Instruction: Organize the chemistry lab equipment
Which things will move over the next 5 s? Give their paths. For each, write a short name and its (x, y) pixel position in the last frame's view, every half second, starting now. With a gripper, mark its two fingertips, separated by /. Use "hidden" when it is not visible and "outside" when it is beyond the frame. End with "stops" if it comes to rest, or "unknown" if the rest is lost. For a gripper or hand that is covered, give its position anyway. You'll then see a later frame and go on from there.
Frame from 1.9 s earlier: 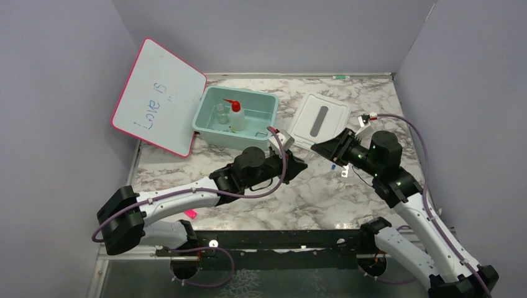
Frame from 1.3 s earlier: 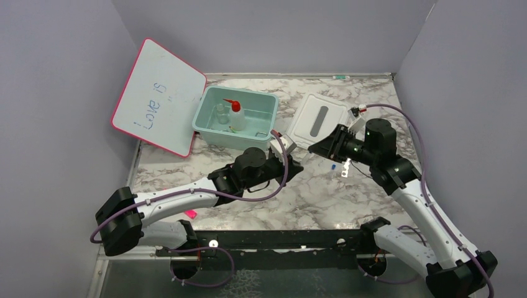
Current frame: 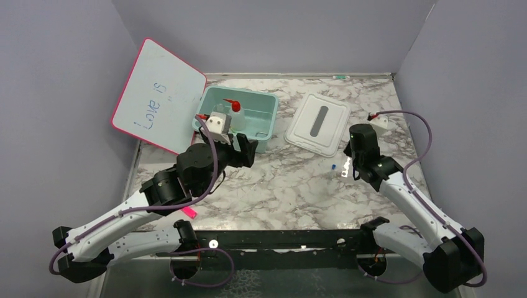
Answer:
robot's left gripper: (235, 135)/(258, 141) (225, 139)/(248, 143) (225, 140)/(248, 143) (225, 140)/(248, 143) (226, 140)/(249, 143) (226, 140)/(249, 143) (232, 141)/(256, 147) (243, 145)/(267, 154) (244, 145)/(269, 154) (257, 152)/(280, 162) (293, 166)/(309, 171)
robot's right gripper: (352, 142)/(354, 142) (355, 146)/(357, 147) (354, 142)/(356, 143) (354, 143)/(356, 144) (350, 144)/(354, 146) (349, 142)/(355, 145) (339, 148)/(346, 150) (330, 166)/(337, 168) (330, 169)/(335, 170) (324, 162)/(326, 163) (313, 150)/(314, 151)

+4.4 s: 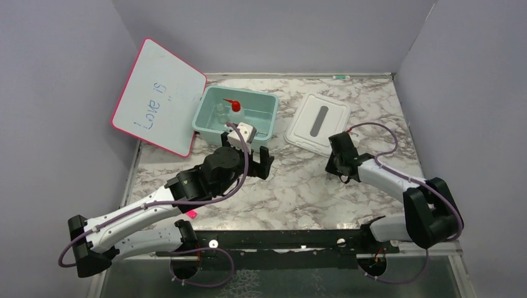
robot's left gripper: (249, 147)/(273, 157) (286, 163)/(305, 171) (305, 167)/(314, 169) (308, 164)/(315, 166) (310, 163)/(311, 164) (305, 165)/(306, 166) (305, 171)/(306, 173) (304, 172)/(305, 174) (298, 163)/(305, 177) (263, 141)/(281, 155) (255, 145)/(274, 158)
robot's right gripper: (328, 168)/(330, 168) (315, 151)/(317, 151) (309, 152)/(310, 153) (309, 153)/(310, 154) (309, 150)/(312, 152) (314, 150)/(319, 151) (310, 158)/(314, 158) (310, 161)/(313, 161) (313, 162)/(315, 162) (339, 150)/(342, 150) (349, 152)/(352, 152)

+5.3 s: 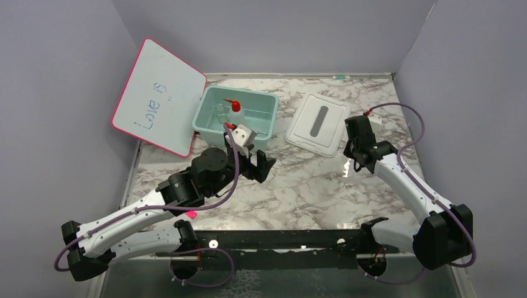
robot's right gripper: (352, 150)/(354, 151) (352, 147)/(354, 148) (351, 147)/(354, 148) (351, 148)/(353, 149) (352, 151)/(354, 152) (347, 151)/(353, 152) (347, 150)/(356, 152) (339, 148)/(348, 150) stops

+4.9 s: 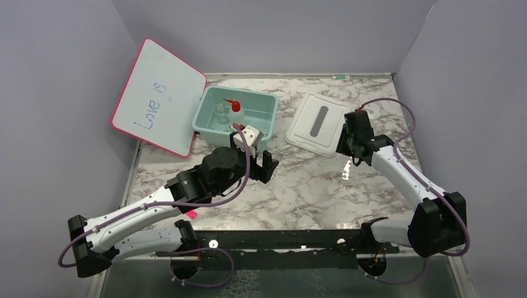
white bin lid: (319, 123) (319, 123) (319, 123) (319, 123) (318, 123) (317, 126) (318, 126) (316, 124) (310, 127) (303, 131) (297, 137)
robot's left gripper: (258, 149)/(278, 161) (258, 149)/(278, 161) (258, 149)/(278, 161) (258, 149)/(278, 161) (257, 148)/(277, 159) (250, 144)/(272, 153) (247, 144)/(269, 151) (246, 150)/(268, 155) (243, 151)/(266, 151) (255, 145)/(276, 142) (274, 144)/(291, 138)
robot's right gripper: (341, 148)/(351, 151) (341, 150)/(351, 152) (342, 152)/(350, 154) (342, 154)/(351, 156) (319, 143)/(327, 144) (291, 130)/(298, 131) (288, 127)/(295, 128) (290, 127)/(292, 127) (287, 119)/(288, 119) (292, 142)/(293, 143) (292, 156)/(292, 156)

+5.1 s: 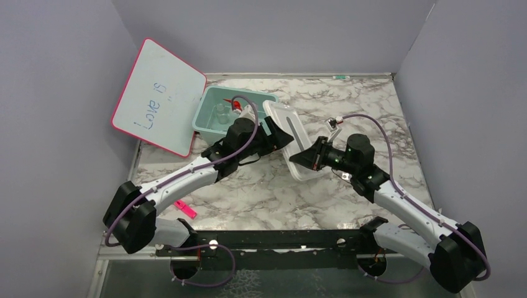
white bin lid: (296, 140) (295, 139) (267, 115) (245, 84) (242, 79) (241, 90) (237, 103) (231, 109) (233, 109) (237, 110) (239, 111)
robot's left gripper: (279, 144)/(293, 138) (289, 140)/(291, 139) (265, 120)/(267, 119) (244, 93)/(245, 92) (240, 86)/(240, 84) (228, 115)/(238, 102) (188, 127)/(209, 117) (184, 127)/(208, 118) (185, 127)/(209, 118) (189, 128)/(213, 119) (199, 109)/(224, 100)
robot's right gripper: (291, 158)/(292, 157) (290, 161)/(291, 160) (298, 138)/(303, 140) (284, 110)/(285, 121) (272, 100)/(271, 108) (272, 107)/(272, 110) (257, 108)/(257, 110) (251, 117)/(251, 119) (254, 116)/(255, 118) (259, 117)/(260, 120) (270, 118)/(274, 127)

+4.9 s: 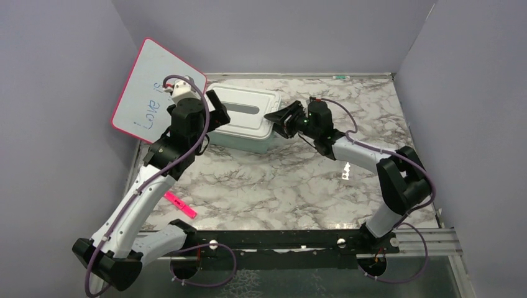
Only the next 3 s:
robot's left gripper: (199, 115)/(223, 106) (195, 100)/(219, 90) (180, 109)/(200, 98) (182, 115)/(202, 104) (189, 117)/(204, 109) (166, 107)/(190, 97) (164, 132)/(191, 125)
robot's right gripper: (265, 117)/(268, 125) (275, 123)/(283, 133) (268, 119)/(280, 126) (271, 117)/(277, 120) (271, 116)/(279, 120) (301, 96)/(316, 99) (343, 136)/(369, 143)

